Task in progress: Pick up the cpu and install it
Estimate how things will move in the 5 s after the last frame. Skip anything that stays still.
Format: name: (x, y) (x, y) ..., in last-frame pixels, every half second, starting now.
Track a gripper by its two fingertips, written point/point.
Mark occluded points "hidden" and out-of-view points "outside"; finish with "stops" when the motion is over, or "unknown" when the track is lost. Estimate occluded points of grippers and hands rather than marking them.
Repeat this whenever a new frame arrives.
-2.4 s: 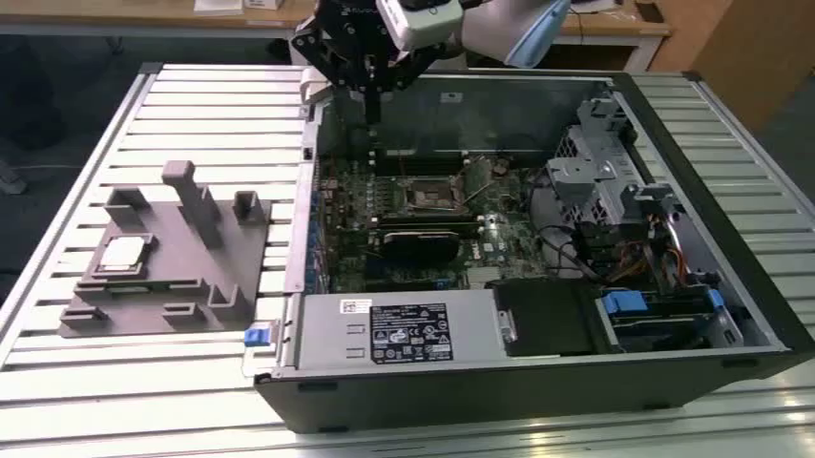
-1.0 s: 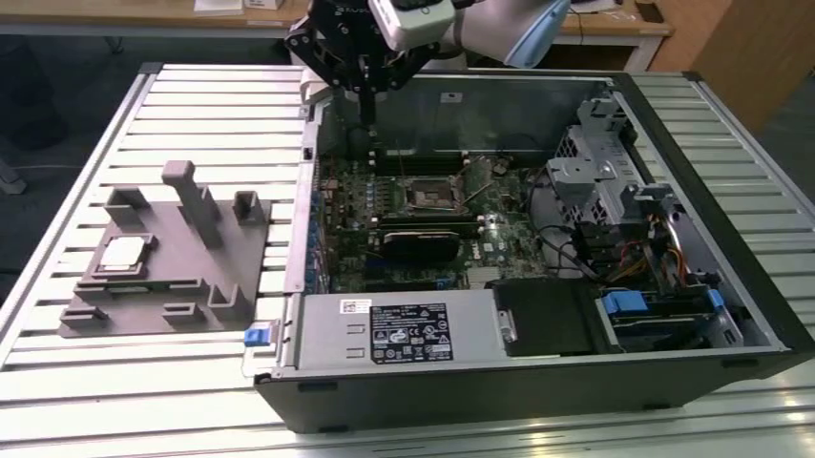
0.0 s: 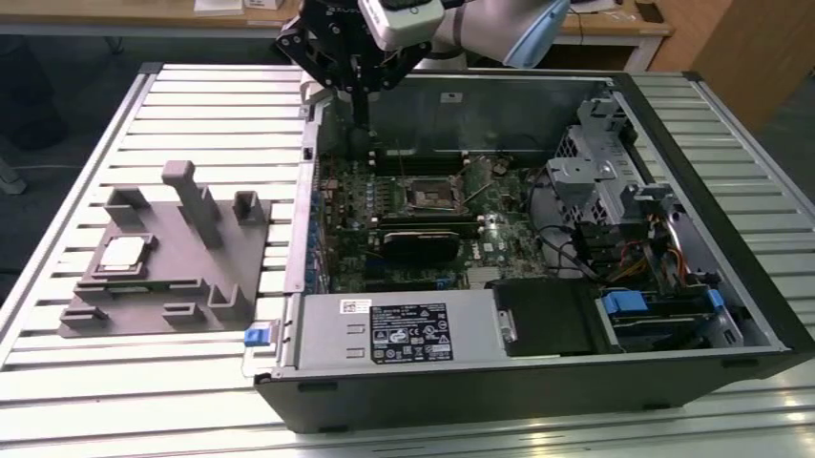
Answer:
gripper: (364, 127)/(363, 127) (361, 127)/(361, 127) (359, 128)/(358, 128) (357, 128)/(356, 128) (355, 128)/(354, 128) (352, 128)/(352, 128) (349, 128)/(349, 128) (346, 128)/(346, 128) (344, 128)/(343, 128) stops

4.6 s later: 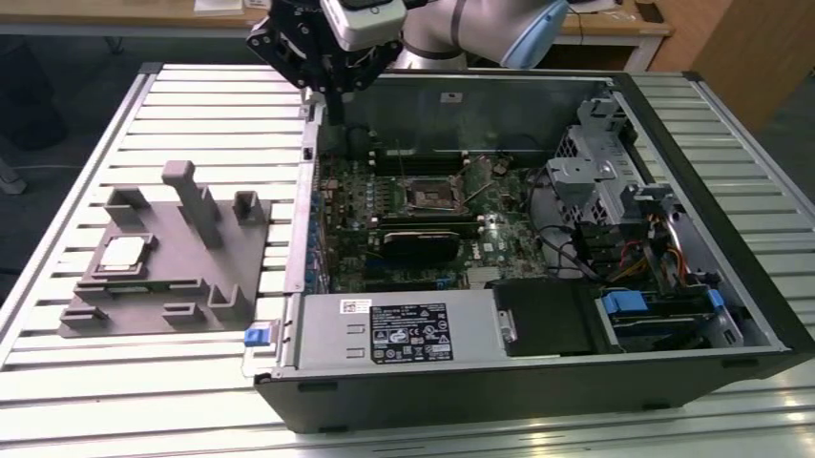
gripper: (340, 128)/(340, 128) (338, 128)/(337, 128) (335, 128)/(335, 128) (333, 128)/(332, 128) (330, 128)/(329, 128) (327, 128)/(327, 128) (325, 128)/(324, 128) (322, 128)/(321, 128) (319, 128)/(319, 128) stops

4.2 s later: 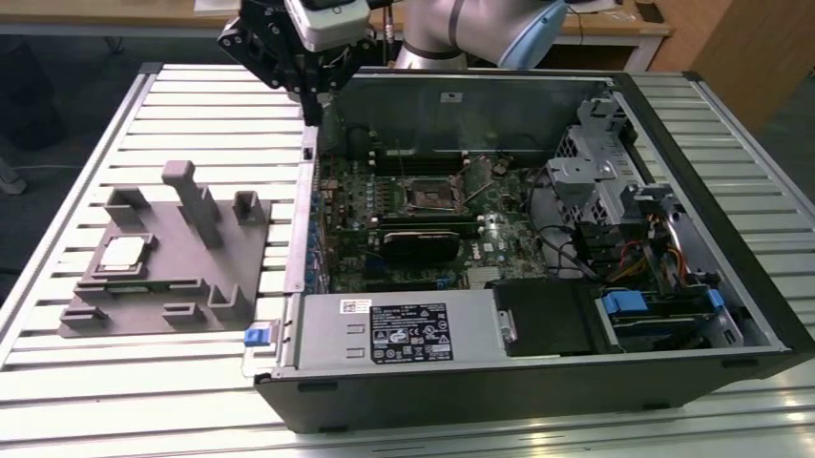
gripper: (318, 128)/(318, 128) (315, 128)/(315, 128) (313, 129)/(312, 128) (310, 129)/(309, 129) (308, 129)/(307, 129) (305, 129)/(305, 129) (303, 129)/(302, 129) (301, 129)/(300, 129) (298, 129)/(298, 129) stops

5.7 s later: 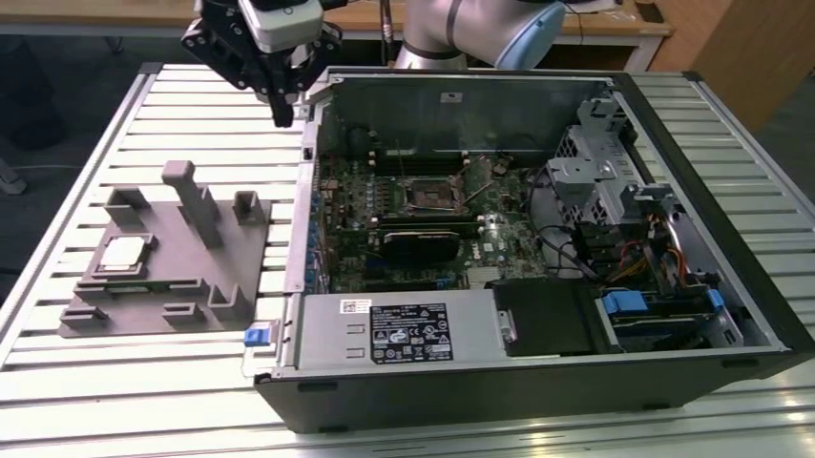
gripper: (289, 129)/(289, 129) (287, 129)/(286, 129) (283, 129)/(283, 129) (280, 130)/(279, 130) (276, 130)/(275, 130) (273, 130)/(272, 130) (269, 130)/(269, 130) (266, 130)/(265, 130) (262, 130)/(262, 130) (258, 130)/(258, 130) (255, 130)/(254, 130)

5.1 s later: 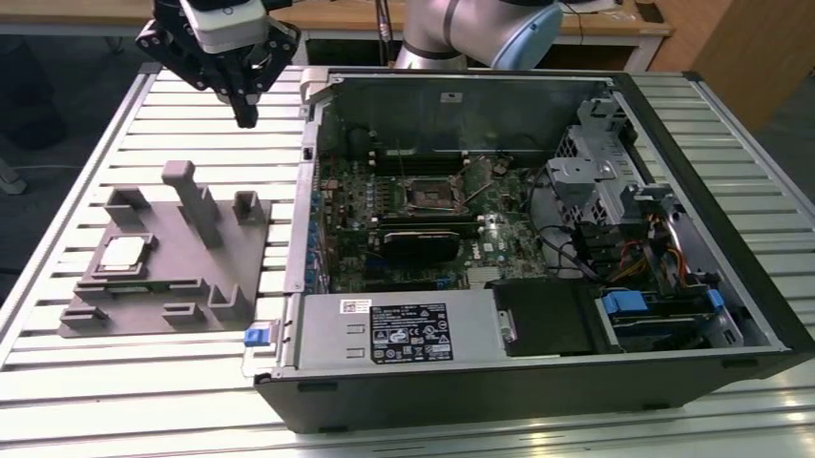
gripper: (254, 130)/(254, 130) (251, 130)/(250, 130) (247, 130)/(247, 130) (244, 131)/(243, 131) (238, 131)/(238, 131) (230, 131)/(230, 131) (224, 131)/(223, 131) (218, 131)/(217, 131) (212, 131)/(211, 131) (206, 132)/(205, 132) (200, 132)/(200, 132)

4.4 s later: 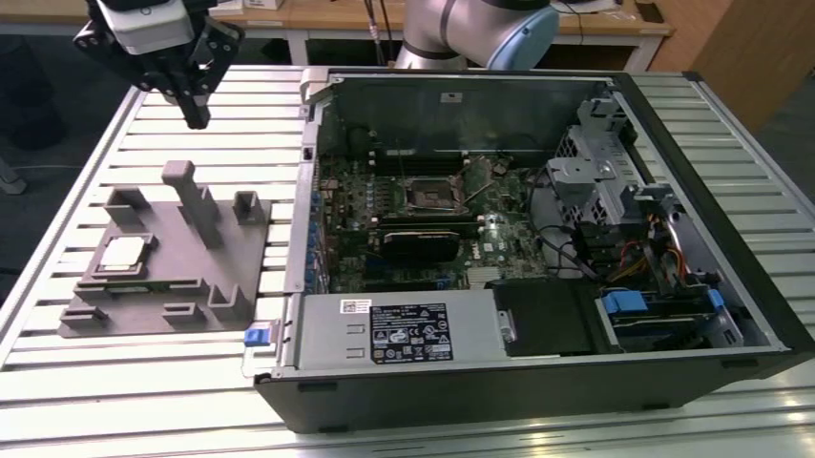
gripper: (207, 131)/(207, 131) (202, 132)/(201, 132) (196, 132)/(195, 132) (190, 132)/(190, 132) (184, 132)/(184, 132) (179, 132)/(178, 132) (173, 133)/(172, 133) (167, 133)/(167, 133) (161, 133)/(161, 133) (156, 133)/(155, 133) (147, 133)/(146, 133)

